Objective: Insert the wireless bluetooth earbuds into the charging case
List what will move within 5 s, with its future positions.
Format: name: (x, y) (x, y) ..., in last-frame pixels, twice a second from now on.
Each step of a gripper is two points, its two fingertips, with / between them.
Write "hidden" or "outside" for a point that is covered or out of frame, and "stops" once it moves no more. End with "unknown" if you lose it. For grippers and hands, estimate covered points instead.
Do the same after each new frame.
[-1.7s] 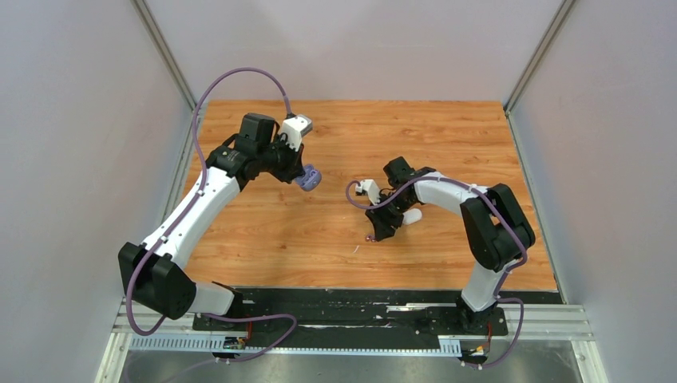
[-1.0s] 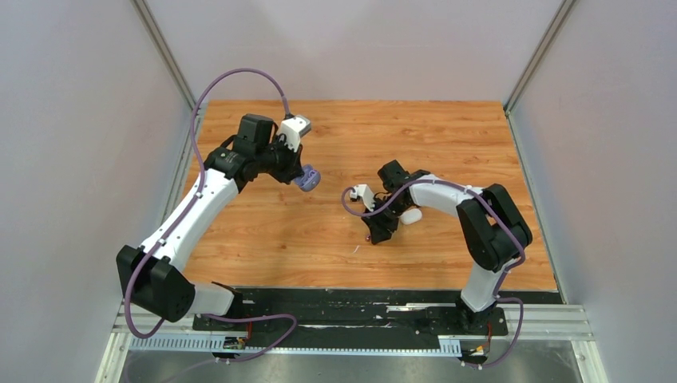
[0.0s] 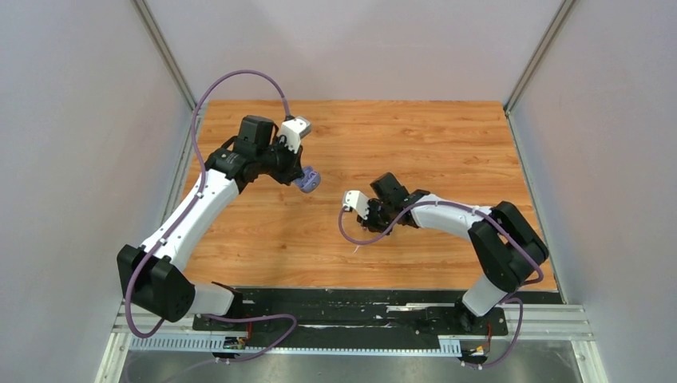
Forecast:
small purple earbud: hidden hidden hidden hidden (352, 213) (351, 205) (349, 200) (349, 200) (349, 201) (346, 198) (345, 196)
robot's right gripper: (371, 230)/(371, 229) (370, 218)/(371, 215) (357, 223)/(362, 217) (360, 225)/(364, 222) (357, 214)/(360, 211) (359, 202)/(360, 198) (351, 183)/(354, 178) (353, 202)/(359, 201) (351, 203)/(356, 201) (349, 197)/(353, 195) (346, 194)/(346, 193)

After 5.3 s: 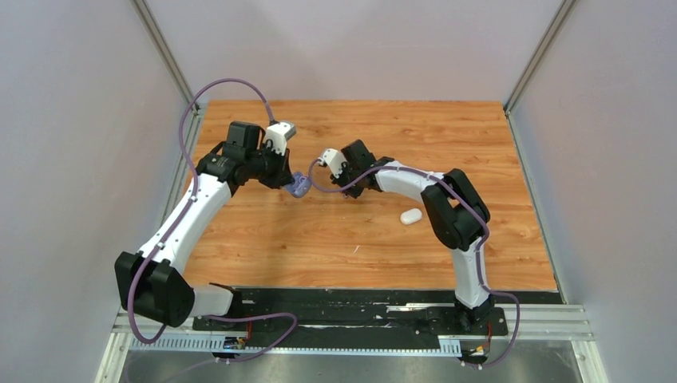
robot's right gripper: (346, 192)/(347, 191) (348, 153)/(349, 152) (352, 175)/(355, 170) (351, 200)/(354, 193) (355, 198)/(357, 190) (355, 196)/(356, 187) (358, 201)/(356, 189) (353, 195)/(350, 183) (358, 194)/(355, 184) stops

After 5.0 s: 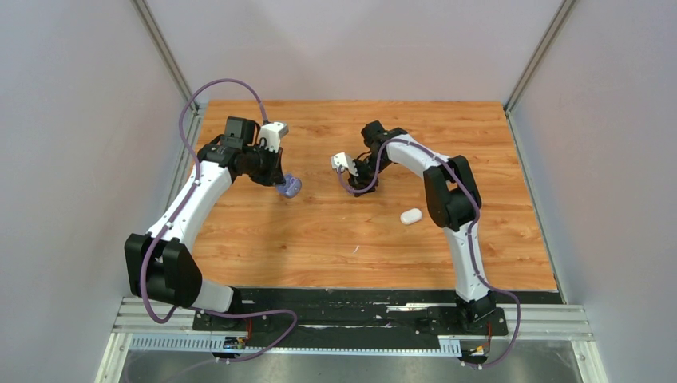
purple charging case: (289, 186) (290, 186) (293, 186) (297, 183) (299, 180) (299, 186) (301, 186) (303, 198) (308, 204) (316, 212) (316, 212)
small purple earbud: hidden (346, 194) (339, 192) (341, 197) (352, 210) (351, 220) hidden (355, 223) stops
robot's left gripper: (283, 182)/(283, 182) (284, 182)/(284, 182) (286, 184)/(286, 184) (294, 175)/(294, 175) (294, 175)/(294, 175) (295, 181)/(295, 181) (295, 181)/(295, 181) (298, 194)/(298, 194) (307, 197)/(307, 197) (303, 187)/(315, 200) (284, 150)/(302, 169)
robot's right gripper: (356, 196)/(354, 189) (354, 195)/(353, 192) (343, 205)/(343, 204) (353, 201)/(353, 202) (355, 212)/(355, 212) (355, 224)/(355, 223) (366, 225)/(361, 214) (362, 216)/(362, 204) (371, 221)/(373, 208) (370, 220)/(372, 208) (369, 231)/(368, 220)

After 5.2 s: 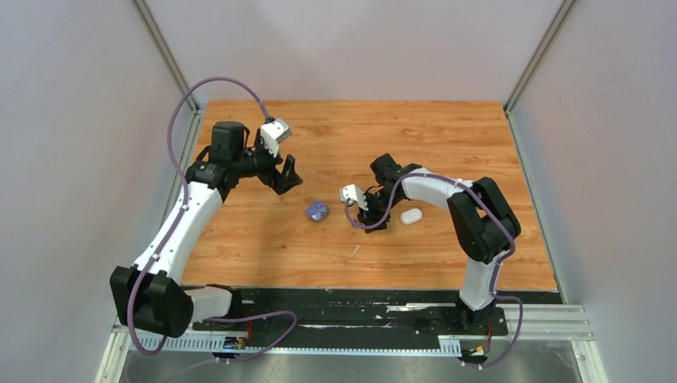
small purple earbud: (355, 223) (355, 223) (355, 223) (358, 167) (357, 171) (357, 170) (357, 170) (354, 166) (347, 167) (334, 174) (297, 178)
robot's left gripper: (284, 162)/(302, 180) (285, 163)/(302, 181) (285, 163)/(301, 182) (309, 158)/(309, 183) (345, 163)/(339, 179) (355, 172)/(351, 179) (357, 172)/(357, 172) (352, 166)/(352, 166) (344, 169)/(344, 169) (332, 176)/(332, 176) (288, 178)/(288, 178)
robot's right gripper: (366, 232)/(364, 221) (360, 227)/(358, 220) (357, 229)/(357, 228) (367, 167)/(366, 166) (361, 174)/(361, 173) (359, 174)/(359, 174) (359, 174)/(358, 174) (366, 161)/(363, 155) (357, 180)/(356, 166) (356, 179)/(358, 167) (345, 189)/(347, 182)

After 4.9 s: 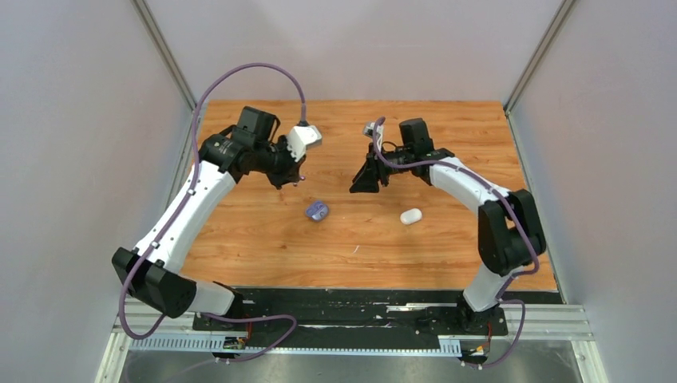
purple charging case: (316, 212) (316, 212) (317, 212) (318, 215) (319, 217) (327, 173) (326, 158) (323, 154) stops
small purple earbud: (301, 179) (281, 176) (266, 174) (266, 175) (267, 176) (281, 163) (305, 149) (314, 151) hidden hidden hidden
robot's left gripper: (299, 179)/(299, 179) (274, 175)/(274, 175) (263, 176)/(263, 176) (263, 176)/(263, 176) (264, 178)/(264, 178) (278, 164)/(278, 164) (302, 149)/(302, 149) (317, 154)/(317, 154) (319, 152)/(319, 152) (315, 156)/(315, 156) (316, 158)/(316, 158)
robot's right gripper: (350, 190)/(352, 182) (322, 184)/(321, 175) (318, 202)/(316, 194) (317, 207)/(315, 200) (321, 211)/(321, 210) (329, 168)/(329, 167) (331, 150)/(331, 148) (327, 146)/(327, 144) (324, 149)/(324, 147) stops

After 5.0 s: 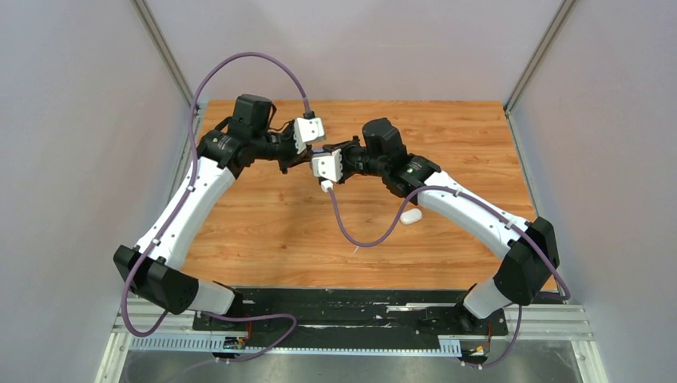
purple charging case: (320, 154) (320, 152) (318, 149) (312, 138) (311, 137) (312, 137) (312, 137) (310, 136) (310, 137) (312, 142) (320, 157)
robot's left gripper: (316, 158)/(316, 158) (313, 156)/(315, 164) (289, 126)/(304, 152) (289, 130)/(306, 154) (304, 128)/(313, 144) (302, 134)/(310, 155) (307, 136)/(312, 153) (310, 138)/(312, 150) (312, 142)/(313, 147) (312, 147)/(313, 153) (319, 162)/(319, 169)
robot's right gripper: (324, 151)/(324, 150) (323, 150)/(323, 148) (321, 140)/(321, 139) (320, 130)/(320, 128) (319, 129)/(320, 127) (318, 128)/(319, 126) (318, 131)/(318, 129) (316, 128)/(317, 126) (315, 130)/(316, 125) (319, 138)/(325, 108) (320, 171)/(324, 139)

